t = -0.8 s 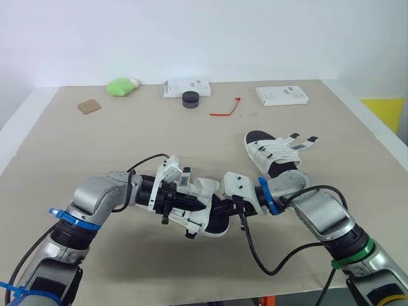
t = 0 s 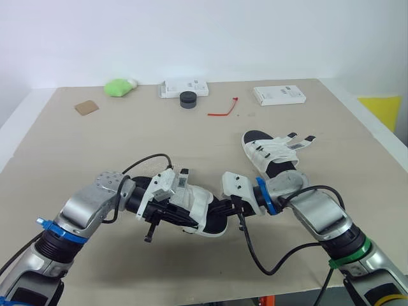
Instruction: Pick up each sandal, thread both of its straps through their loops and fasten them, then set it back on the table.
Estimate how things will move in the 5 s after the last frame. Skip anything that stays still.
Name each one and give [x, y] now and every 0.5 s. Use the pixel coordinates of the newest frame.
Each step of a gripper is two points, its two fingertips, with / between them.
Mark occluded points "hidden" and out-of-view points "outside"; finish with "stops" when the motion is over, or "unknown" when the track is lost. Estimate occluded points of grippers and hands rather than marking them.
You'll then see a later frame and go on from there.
white sandal with black insole: [179, 202] [179, 202] [179, 202] [179, 202] [180, 202] [180, 201] [180, 201] [183, 200] [188, 197] [190, 197] [190, 194]
left gripper: [197, 224]/[198, 226] [200, 230]/[201, 233] [183, 203]/[179, 233] [170, 228]/[168, 263] [182, 222]/[184, 247] [189, 231]/[191, 233] [186, 229]/[187, 231] [204, 195]/[206, 194] [212, 186]/[213, 185] [213, 187]/[219, 183] [215, 184]/[227, 175]

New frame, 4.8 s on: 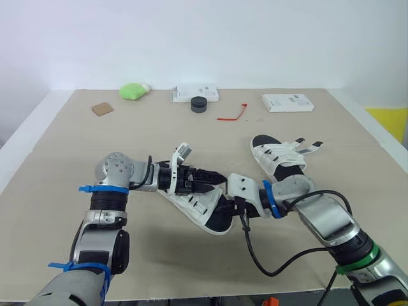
white sandal with black insole: [191, 196] [189, 190] [184, 184] [185, 187] [186, 191] [187, 191] [185, 192] [178, 188] [148, 160] [121, 164] [130, 160]
left gripper: [215, 188]/[227, 180] [214, 179]/[228, 169] [209, 164]/[222, 152] [176, 163]/[185, 175] [163, 169]/[172, 194] [163, 179]/[176, 208] [171, 193]/[179, 211] [177, 195]/[179, 196] [155, 150]/[157, 151] [128, 152]/[140, 154] [126, 153]/[150, 159]
right gripper: [215, 209]/[215, 211] [214, 208]/[214, 210] [211, 209]/[211, 211] [211, 213]/[211, 215] [223, 209]/[223, 211] [245, 202]/[245, 204] [258, 197]/[258, 200] [262, 194]/[262, 196] [255, 191]/[255, 193] [251, 187]/[251, 189] [264, 189]/[264, 191]

